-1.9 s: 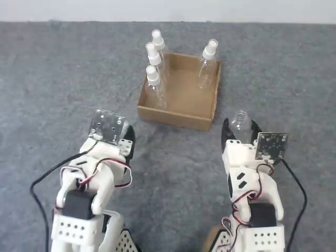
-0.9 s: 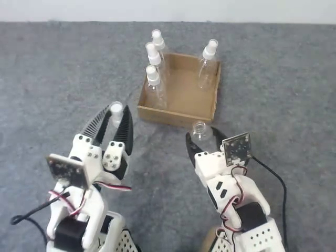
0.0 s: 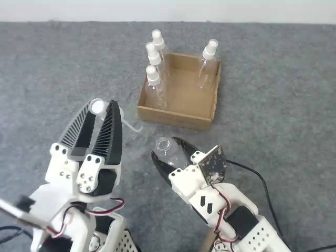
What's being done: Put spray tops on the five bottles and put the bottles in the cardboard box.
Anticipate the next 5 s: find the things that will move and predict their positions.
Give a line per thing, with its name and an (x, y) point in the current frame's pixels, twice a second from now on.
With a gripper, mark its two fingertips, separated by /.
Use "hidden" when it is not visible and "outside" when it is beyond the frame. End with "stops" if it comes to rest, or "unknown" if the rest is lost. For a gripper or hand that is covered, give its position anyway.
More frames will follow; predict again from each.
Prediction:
white spray top: (108, 112) (118, 114) (128, 116) (138, 118) (145, 121) (149, 128) (155, 137) (155, 137) (154, 137) (158, 136) (162, 136)
left gripper: (92, 100)/(113, 100) (104, 101)/(124, 102) (115, 103)/(134, 105) (127, 104)/(145, 107) (135, 106)/(152, 110) (140, 111)/(158, 115) (149, 114)/(170, 121) (146, 118)/(163, 123) (124, 110)/(138, 111) (128, 110)/(142, 112) (140, 112)/(152, 115)

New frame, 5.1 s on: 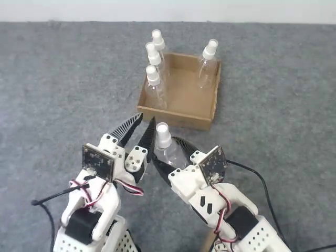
clear plastic bottle: (171, 155) (173, 153) (171, 155) (170, 155) (172, 155) (173, 154) (172, 154) (171, 154) (169, 154) (168, 152) (166, 150)
white spray top: (163, 135) (163, 135) (160, 138) (160, 139) (162, 138) (163, 137) (168, 142) (177, 151) (181, 157) (184, 161) (183, 160)
left gripper: (142, 112)/(154, 116) (129, 111)/(142, 113) (132, 108)/(145, 110) (144, 113)/(156, 117) (129, 109)/(141, 112) (121, 108)/(134, 109) (142, 115)/(152, 118) (158, 122)/(168, 127) (155, 125)/(166, 128) (148, 124)/(159, 126) (135, 116)/(145, 119)
right gripper: (152, 152)/(172, 137) (155, 148)/(176, 134) (152, 151)/(172, 137) (153, 153)/(173, 138) (154, 152)/(174, 137) (155, 150)/(175, 137) (156, 152)/(176, 137) (157, 155)/(177, 139) stops

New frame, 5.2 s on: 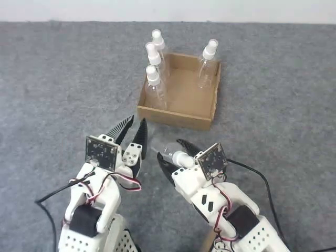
clear plastic bottle: (164, 149) (164, 149) (180, 143) (185, 133) (184, 119) (182, 104) hidden hidden hidden hidden hidden
white spray top: (183, 160) (183, 160) (195, 153) (197, 140) (194, 122) (190, 104) (189, 93) (190, 85) (195, 78) hidden hidden
left gripper: (133, 115)/(144, 118) (132, 114)/(143, 117) (120, 119)/(130, 120) (115, 120)/(125, 120) stops
right gripper: (159, 152)/(176, 140) (159, 153)/(176, 140) (172, 144)/(191, 134) (176, 132)/(196, 123) (173, 118)/(194, 109) (170, 104)/(192, 95) (172, 97)/(193, 89) (176, 95)/(197, 89) (180, 90)/(202, 86) (182, 93)/(205, 89) (182, 99)/(206, 93)

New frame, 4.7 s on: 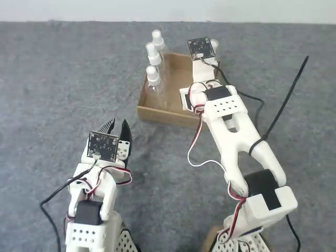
left gripper: (115, 118)/(125, 119) (115, 118)/(125, 119) (115, 118)/(125, 119) (115, 118)/(125, 119) (115, 118)/(125, 119) (115, 118)/(125, 119) (115, 118)/(125, 119) (115, 118)/(125, 119) (115, 118)/(125, 119) (115, 118)/(125, 119) (113, 132)/(124, 134)
right gripper: (183, 94)/(206, 90) (181, 102)/(205, 95) (185, 109)/(208, 102) (192, 120)/(214, 113) (199, 135)/(219, 129) (205, 153)/(223, 147) (212, 153)/(225, 150) (218, 149)/(226, 149) (215, 151)/(222, 151) (208, 166)/(215, 165) (205, 171)/(211, 170)

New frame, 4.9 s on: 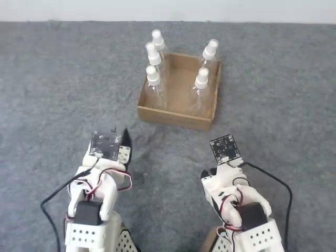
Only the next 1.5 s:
left gripper: (116, 126)/(126, 128) (104, 156)/(114, 157) stops
right gripper: (204, 170)/(211, 169) (206, 176)/(213, 175) stops

